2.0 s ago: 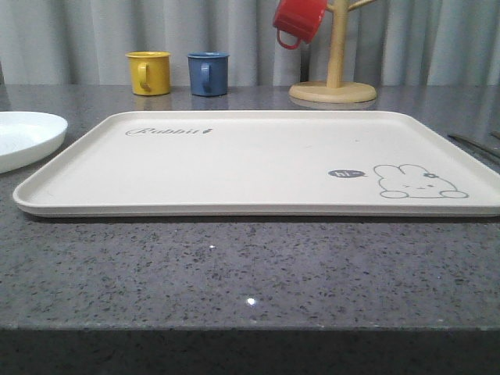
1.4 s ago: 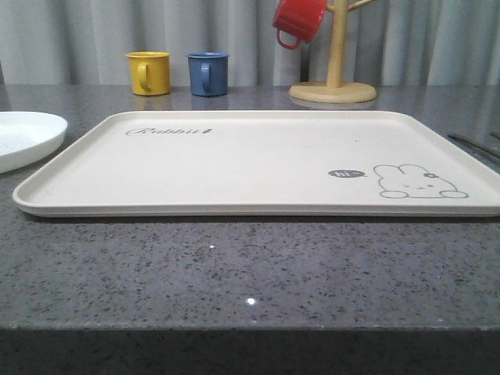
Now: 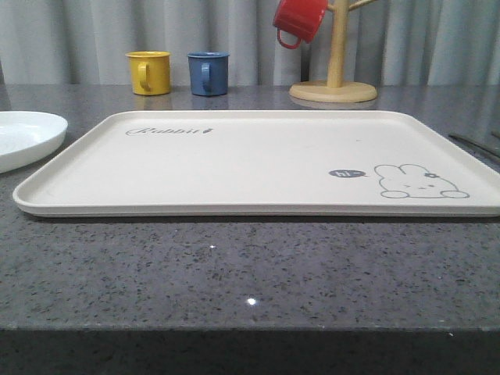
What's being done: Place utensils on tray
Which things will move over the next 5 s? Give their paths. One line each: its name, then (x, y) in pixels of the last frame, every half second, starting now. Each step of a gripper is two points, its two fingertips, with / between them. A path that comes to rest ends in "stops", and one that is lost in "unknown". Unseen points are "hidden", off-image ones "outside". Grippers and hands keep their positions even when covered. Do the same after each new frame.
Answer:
white round plate: (28, 141) (28, 141) (28, 141) (28, 141) (31, 124) (99, 97) (188, 145) (201, 158) (195, 159) stops
robot's left gripper: outside outside outside outside outside (10, 49)/(11, 48) (147, 128)/(148, 127) (120, 124)/(141, 120) outside outside outside

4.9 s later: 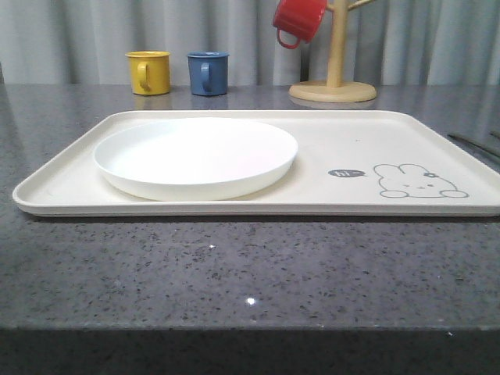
metal fork: (475, 145) (475, 145) (475, 145) (475, 145) (473, 146) (462, 94) (406, 116) (362, 151) (356, 163) stops
robot's right gripper: outside outside outside outside outside outside (389, 100)/(397, 101) (349, 132)/(357, 133) (341, 143)/(358, 146) (362, 95)/(388, 97) outside

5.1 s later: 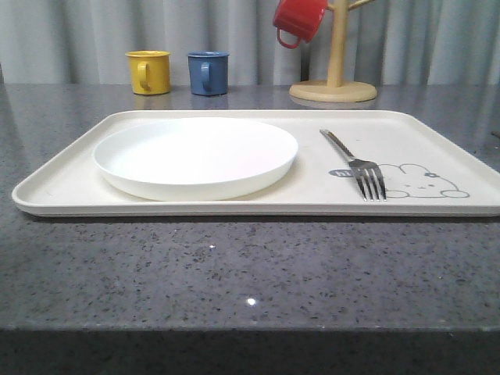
pair of metal chopsticks: (496, 135) (496, 135) (496, 135) (495, 129) (463, 115) (411, 121) (405, 152) (402, 165) stops
robot's right gripper: outside outside outside outside outside (401, 127)/(417, 130) (389, 150)/(419, 155) (452, 45)/(490, 48) outside outside outside

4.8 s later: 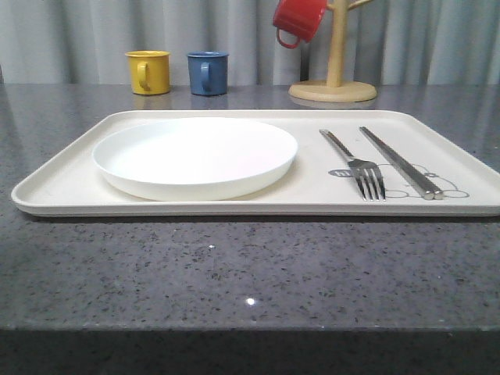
metal spoon: hidden hidden hidden (495, 72) (471, 108) (440, 156) (439, 164) stops
robot's right gripper: outside outside outside outside (470, 96)/(478, 97) (428, 147)/(436, 148) (418, 136)/(450, 141) outside outside outside outside

